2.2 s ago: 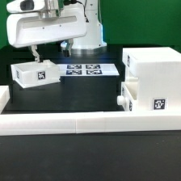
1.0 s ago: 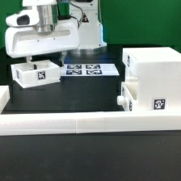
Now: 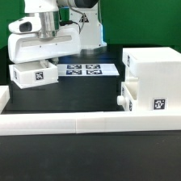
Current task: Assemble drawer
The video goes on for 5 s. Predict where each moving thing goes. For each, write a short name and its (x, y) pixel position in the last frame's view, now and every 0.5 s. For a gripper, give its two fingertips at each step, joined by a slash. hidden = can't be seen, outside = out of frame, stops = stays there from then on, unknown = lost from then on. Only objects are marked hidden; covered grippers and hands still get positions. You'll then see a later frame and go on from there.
white upper drawer with knob: (34, 74) (38, 73) (55, 69) (68, 75) (73, 76) (77, 76) (85, 76) (96, 77) (104, 79) (107, 80) (108, 81)
gripper: (47, 74)/(49, 74) (51, 72)/(52, 72) (68, 67)/(69, 67) (79, 71)/(80, 71) (77, 72)/(77, 71) (76, 71)/(76, 71) (77, 72)/(77, 71) (85, 74)/(85, 74) (93, 76)/(93, 76) (96, 77)/(96, 76) (98, 79)/(97, 79)

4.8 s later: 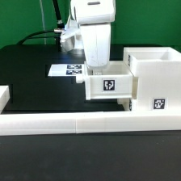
white upper drawer with knob: (107, 80) (109, 83) (109, 83) (112, 83) (112, 83) (112, 82) (111, 82) (109, 82) (112, 82) (114, 82) (116, 82)
gripper: (97, 78)/(97, 77) (98, 79)/(98, 79) (99, 79)/(99, 78) (101, 79)/(101, 79) (102, 80)/(102, 79) (100, 80)/(100, 79) (100, 80)/(100, 79) (96, 79)/(96, 79) (100, 79)/(99, 79) (104, 79)/(104, 78) (106, 79)/(106, 78)

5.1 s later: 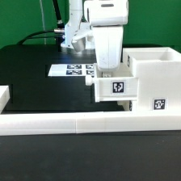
white upper drawer with knob: (116, 82) (116, 83) (118, 83) (119, 83) (119, 83) (119, 83) (119, 83) (119, 83) (122, 83) (127, 82) (140, 82)
gripper: (106, 79)/(106, 78) (104, 80)/(104, 79) (106, 80)/(106, 79) (108, 80)/(107, 78) (111, 83)/(108, 73) (107, 62)/(104, 54) (80, 55)/(79, 49) (77, 77)/(75, 67) (94, 86)/(90, 74) (93, 87)/(88, 75) (112, 88)/(106, 76)

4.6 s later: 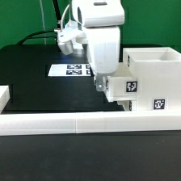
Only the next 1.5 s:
white upper drawer with knob: (128, 82) (143, 82) (147, 81) (153, 78)
white drawer cabinet: (154, 80) (154, 80) (153, 80) (158, 77)
white lower drawer with knob: (147, 100) (147, 99) (146, 99) (148, 95)
gripper: (95, 88)/(90, 76) (115, 87)/(109, 75) (122, 88)/(116, 75) (126, 86)/(119, 72)

